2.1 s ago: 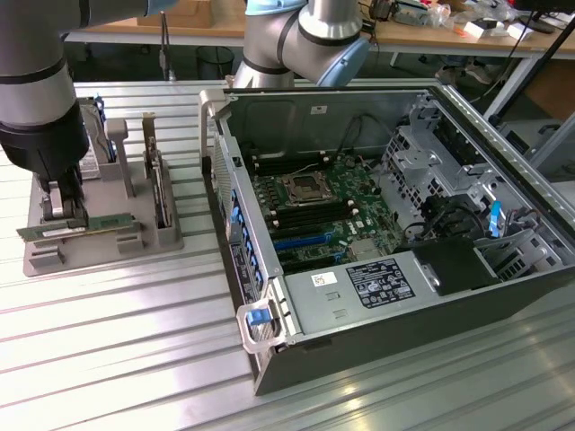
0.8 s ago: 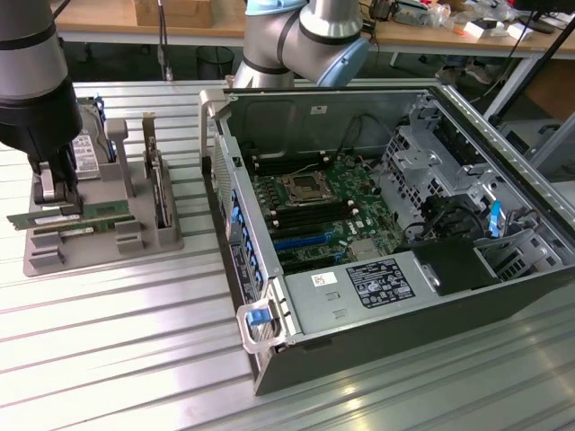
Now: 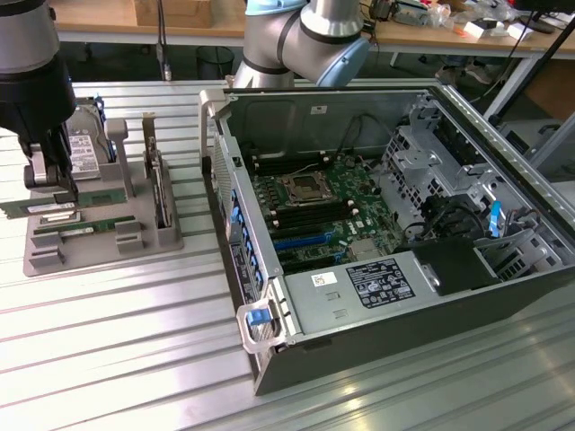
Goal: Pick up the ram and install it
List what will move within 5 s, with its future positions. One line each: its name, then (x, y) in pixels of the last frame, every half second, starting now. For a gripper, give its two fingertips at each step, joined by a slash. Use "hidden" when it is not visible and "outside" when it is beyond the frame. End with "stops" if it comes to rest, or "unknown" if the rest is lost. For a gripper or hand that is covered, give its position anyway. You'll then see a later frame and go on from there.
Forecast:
green RAM stick: (62, 203) (59, 198) (55, 193) (52, 188) (49, 182) (44, 174) (40, 167) (37, 158) (33, 150) (30, 141) (26, 132)
gripper: (69, 198)/(69, 200) (66, 190)/(66, 192) (64, 185)/(64, 186) (61, 180)/(61, 182) (59, 174)/(59, 175) (56, 167)/(56, 169) (52, 160)/(52, 161) (49, 152)/(49, 154) (45, 143)/(45, 144) (41, 134)/(41, 135) (37, 125)/(37, 126)

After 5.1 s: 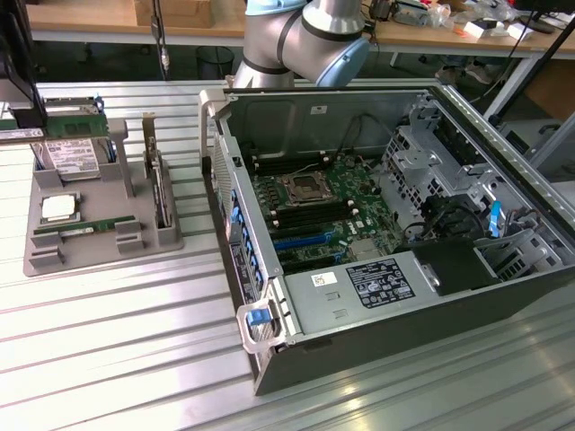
green RAM stick: (25, 130) (21, 118) (17, 108) (13, 100) (10, 91) (7, 84) (5, 76) (5, 76) (6, 78) (6, 83) (7, 87)
gripper: (36, 123)/(36, 124) (31, 111)/(31, 113) (26, 100)/(26, 101) (22, 90)/(22, 91) (19, 82)/(18, 84) (15, 74)/(15, 76) (12, 67)/(12, 69) (11, 65)/(11, 66) (14, 70)/(14, 72) (15, 76)/(15, 77) (16, 78)/(16, 79)

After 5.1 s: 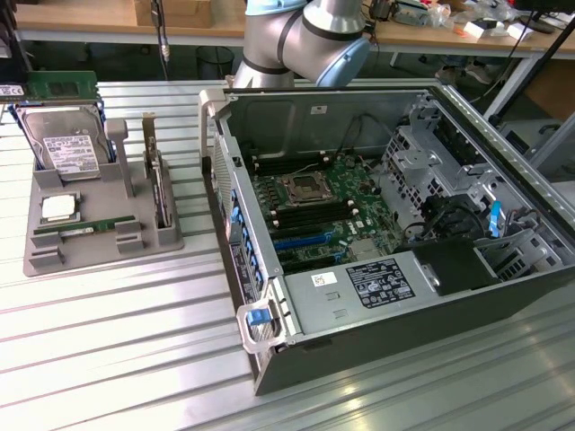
green RAM stick: (7, 88) (11, 88) (15, 89) (21, 89) (27, 89) (34, 89) (40, 89) (46, 89) (51, 89) (57, 89) (63, 89)
gripper: (16, 78)/(16, 80) (19, 79)/(19, 81) (24, 79)/(24, 81) (28, 79)/(28, 81) (33, 79)/(33, 81) (42, 79)/(42, 81) (50, 79)/(50, 81) (56, 79)/(56, 81) (61, 79)/(61, 81) (68, 79)/(68, 81) (75, 79)/(75, 81)

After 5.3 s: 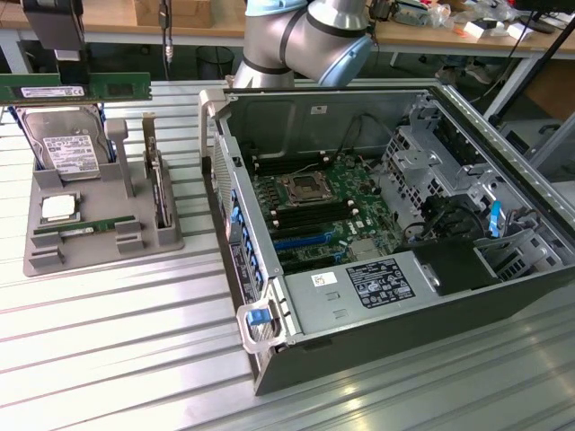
green RAM stick: (66, 89) (73, 89) (80, 89) (87, 89) (93, 89) (101, 89) (108, 89) (115, 89) (123, 89) (129, 89) (135, 89)
gripper: (78, 79)/(78, 81) (83, 79)/(83, 81) (91, 79)/(91, 81) (97, 79)/(97, 81) (102, 79)/(103, 81) (110, 79)/(110, 81) (117, 79)/(118, 80) (125, 79)/(125, 80) (131, 79)/(132, 80) (139, 79)/(139, 80) (144, 79)/(144, 80)

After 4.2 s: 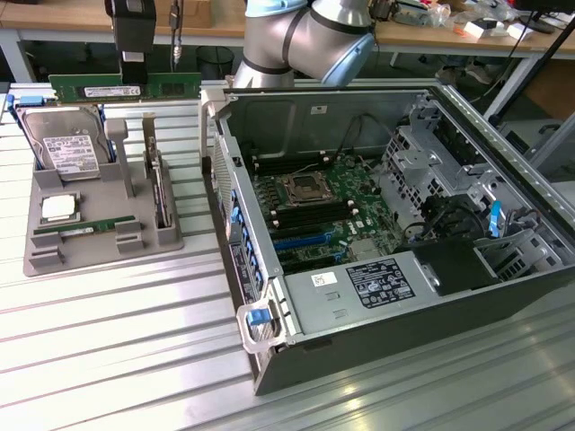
green RAM stick: (126, 89) (131, 89) (137, 89) (144, 89) (150, 89) (156, 89) (161, 89) (167, 89) (173, 89) (179, 89) (185, 89)
gripper: (134, 79)/(134, 80) (141, 79)/(141, 80) (145, 79)/(146, 80) (150, 79)/(150, 80) (156, 79)/(156, 80) (164, 79)/(164, 81) (169, 79)/(169, 81) (175, 79)/(175, 81) (180, 79)/(181, 81) (186, 80)/(186, 81) (192, 80)/(193, 81)

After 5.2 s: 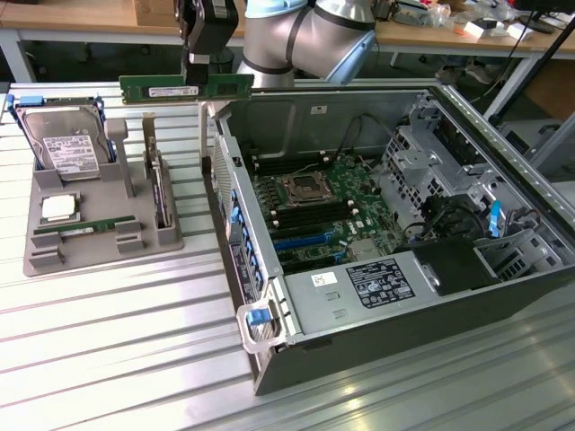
green RAM stick: (187, 89) (193, 89) (198, 89) (205, 90) (211, 91) (218, 92) (223, 94) (228, 95) (233, 96) (239, 97) (246, 97)
gripper: (194, 80)/(195, 81) (200, 80)/(201, 81) (206, 80)/(206, 81) (213, 80)/(214, 81) (220, 81)/(221, 82) (225, 83)/(226, 84) (229, 85)/(230, 86) (233, 86)/(234, 87) (240, 87)/(240, 88) (245, 88)/(246, 89) (253, 88)/(253, 90)

